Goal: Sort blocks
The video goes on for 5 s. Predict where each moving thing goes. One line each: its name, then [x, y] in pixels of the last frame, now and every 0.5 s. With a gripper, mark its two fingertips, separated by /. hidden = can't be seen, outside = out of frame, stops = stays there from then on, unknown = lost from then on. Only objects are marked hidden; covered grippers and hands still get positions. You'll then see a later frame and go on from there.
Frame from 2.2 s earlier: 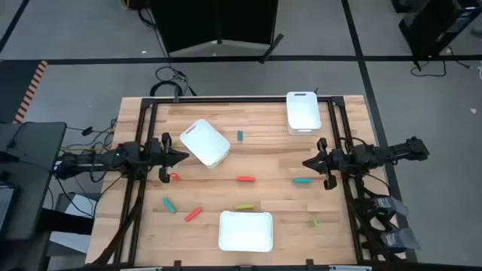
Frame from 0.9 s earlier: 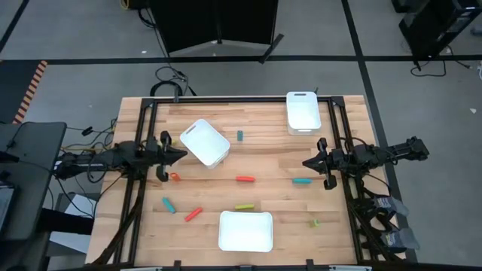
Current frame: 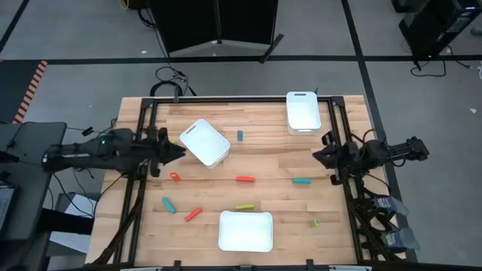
robot's left gripper: [188, 151]/[188, 156] [183, 161]/[184, 166] [168, 169]/[169, 175] [165, 166]/[167, 181] [171, 167]/[173, 182] [172, 169]/[175, 184] [174, 169]/[176, 182] [174, 169]/[176, 180] [174, 169]/[176, 180] [175, 170]/[177, 181] [175, 175]/[176, 178]
robot's right gripper: [314, 154]/[314, 153] [315, 142]/[314, 141] [310, 135]/[310, 134] [305, 136]/[305, 135] stops

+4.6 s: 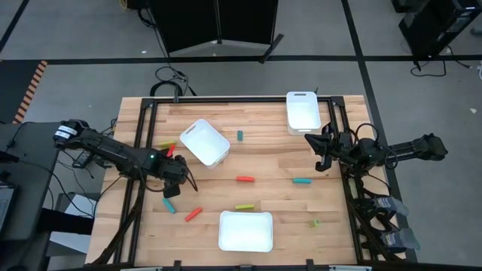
red block: hidden hidden [192, 154] [199, 143] [203, 145] [205, 149] stops
teal block: [240, 135] [240, 135] [240, 135] [240, 135] [240, 135] [240, 135] [240, 135] [240, 135] hidden hidden [237, 156]
robot's left gripper: [175, 171]/[177, 181] [176, 174]/[176, 177] [188, 156]/[189, 159] [200, 141]/[202, 143] [200, 137]/[202, 139] [200, 130]/[207, 141] [190, 121]/[195, 130] [189, 124]/[194, 133] stops
robot's right gripper: [305, 136]/[305, 134] [305, 136]/[305, 134] [305, 136]/[305, 135] [305, 136]/[305, 135] [295, 138]/[296, 135] [271, 148]/[274, 140] [246, 140]/[249, 131] [239, 139]/[242, 128] [238, 140]/[241, 131] [238, 136]/[238, 133] [237, 135]/[238, 132]

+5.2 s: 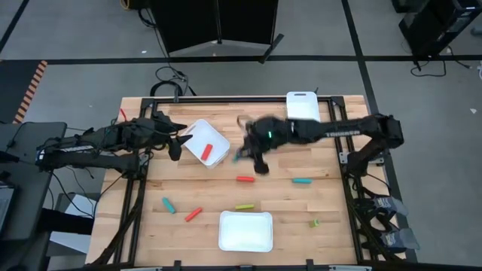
teal block: [237, 156] [252, 224] [254, 227] stops
robot's left gripper: [187, 127]/[193, 136] [188, 131]/[194, 138] [181, 135]/[188, 142] [166, 134]/[172, 143] [166, 133]/[170, 142] [164, 135]/[169, 146] [166, 135]/[171, 145] [164, 137]/[170, 147] [163, 139]/[168, 149] [163, 142]/[166, 150] [162, 145]/[164, 148]
robot's right gripper: [237, 161]/[236, 157] [252, 226]/[250, 222] [252, 234]/[247, 224] [255, 213]/[249, 199] [263, 210]/[258, 197] [266, 211]/[261, 198] stops

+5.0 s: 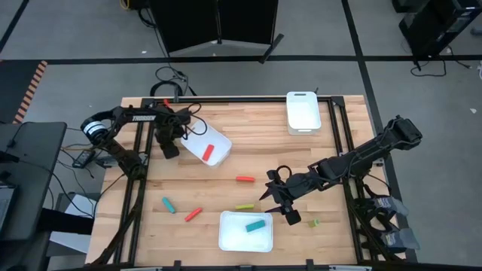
lime green block: hidden hidden [225, 103] [254, 103] [291, 102] [301, 115] [309, 122] stops
robot's left gripper: [162, 145]/[164, 148] [159, 140]/[160, 142] [212, 108]/[214, 110] [270, 108]/[271, 109] [298, 105]/[299, 107] [299, 110]/[304, 113] [303, 94]/[307, 98] [260, 93]/[262, 97] [210, 125]/[213, 129] [202, 133]/[205, 141] [197, 141]/[201, 149]
robot's right gripper: [265, 212]/[260, 200] [264, 212]/[259, 200] [263, 196]/[260, 182] [281, 172]/[281, 156] [281, 171]/[281, 155] [281, 171]/[281, 155] [282, 171]/[281, 154] [278, 179]/[277, 163] [259, 182]/[259, 169] [250, 183]/[250, 172] [249, 186]/[250, 175]

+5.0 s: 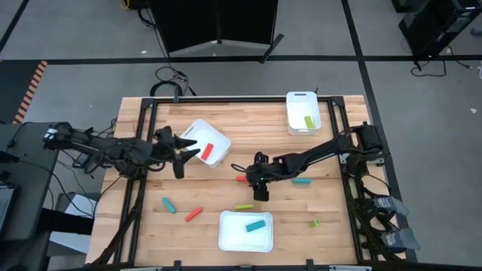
red block: [246, 178] [245, 178] [221, 163] [215, 149] stops
teal block: [169, 205] [169, 205] [169, 205] [169, 205] hidden hidden hidden hidden hidden [212, 208] [227, 221]
robot's left gripper: [197, 141]/[201, 149] [197, 148]/[200, 156] [197, 152]/[198, 162] [196, 153]/[197, 163] [199, 157]/[200, 167] [198, 177]/[199, 186] [175, 196]/[173, 208] [169, 200]/[166, 212] [170, 204]/[169, 211] [188, 204]/[188, 208] [238, 222]/[237, 226]
robot's right gripper: [249, 186]/[250, 175] [248, 184]/[248, 177] [225, 166]/[225, 163] [210, 146]/[212, 140] [236, 144]/[239, 134] [265, 161]/[266, 150] [266, 168]/[267, 156] stops

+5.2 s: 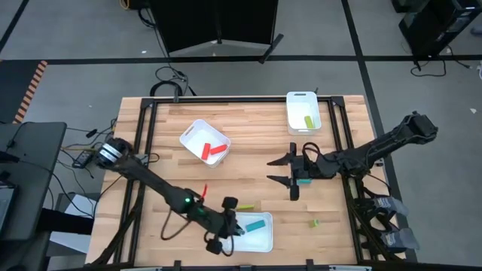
lime green block: [314, 223] hidden hidden hidden hidden hidden hidden hidden hidden hidden [307, 112]
robot's left gripper: [241, 231]/[240, 235] [244, 217]/[239, 234] [222, 196]/[221, 211] [222, 194]/[221, 210] [222, 194]/[221, 210] [222, 195]/[221, 210] [222, 195]/[221, 210] [214, 185]/[216, 199] [209, 185]/[213, 198] [203, 189]/[207, 201] [191, 206]/[196, 217]
robot's right gripper: [267, 176]/[268, 164] [284, 207]/[282, 192] [311, 223]/[309, 208] [316, 229]/[315, 215] [315, 231]/[314, 217] [315, 229]/[314, 219] [315, 227]/[314, 221] [302, 197]/[303, 191] [300, 126]/[304, 122] [301, 102]/[309, 98] [293, 103]/[303, 96]

